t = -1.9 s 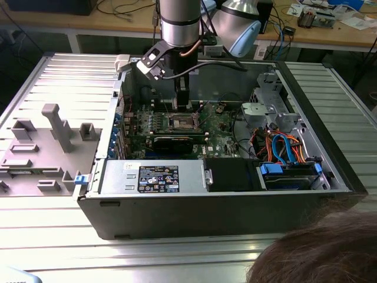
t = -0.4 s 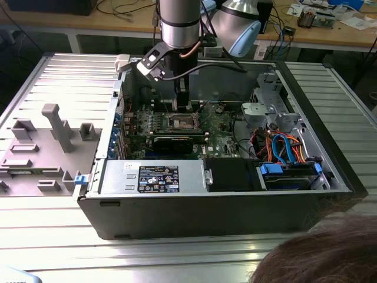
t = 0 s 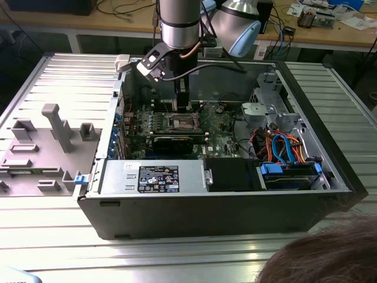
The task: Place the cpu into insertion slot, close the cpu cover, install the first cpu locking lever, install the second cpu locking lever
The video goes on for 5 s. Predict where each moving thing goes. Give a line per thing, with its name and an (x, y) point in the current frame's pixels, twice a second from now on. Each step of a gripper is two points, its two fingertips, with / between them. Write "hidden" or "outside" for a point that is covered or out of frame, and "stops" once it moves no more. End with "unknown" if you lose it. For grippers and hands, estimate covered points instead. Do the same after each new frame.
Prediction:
silver square CPU: (182, 106) (182, 106) (182, 106) (182, 107) (182, 107) (182, 108) (182, 108) (181, 108) (182, 111) (183, 114) (183, 116)
gripper: (181, 113)/(180, 101) (181, 113)/(180, 102) (181, 113)/(180, 102) (181, 113)/(180, 102) (181, 114)/(180, 102) (181, 114)/(180, 103) (181, 115)/(180, 104) (181, 115)/(180, 104) (181, 117)/(180, 106) (182, 121)/(181, 110) (182, 124)/(181, 113)

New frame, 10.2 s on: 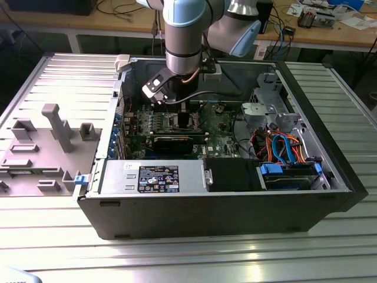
gripper: (183, 129)/(182, 116) (183, 129)/(182, 117) (183, 127)/(182, 115) (185, 127)/(184, 114) (185, 125)/(184, 112) (185, 121)/(184, 109) (185, 118)/(184, 111) (185, 115)/(185, 114) (185, 114)/(185, 114) (185, 113)/(185, 113) (185, 110)/(185, 109)

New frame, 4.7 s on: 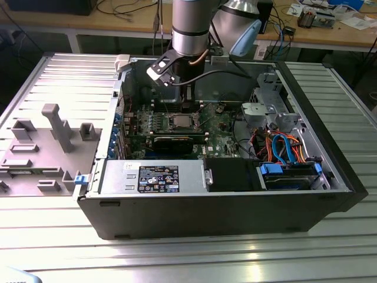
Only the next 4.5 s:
gripper: (185, 112)/(185, 112) (186, 107)/(186, 107) (186, 102)/(186, 102) (186, 98)/(186, 98) (187, 98)/(187, 98) (188, 98)/(188, 98) (189, 98)/(189, 98) (190, 98)/(190, 98) (192, 98)/(192, 98) (193, 99)/(193, 98)

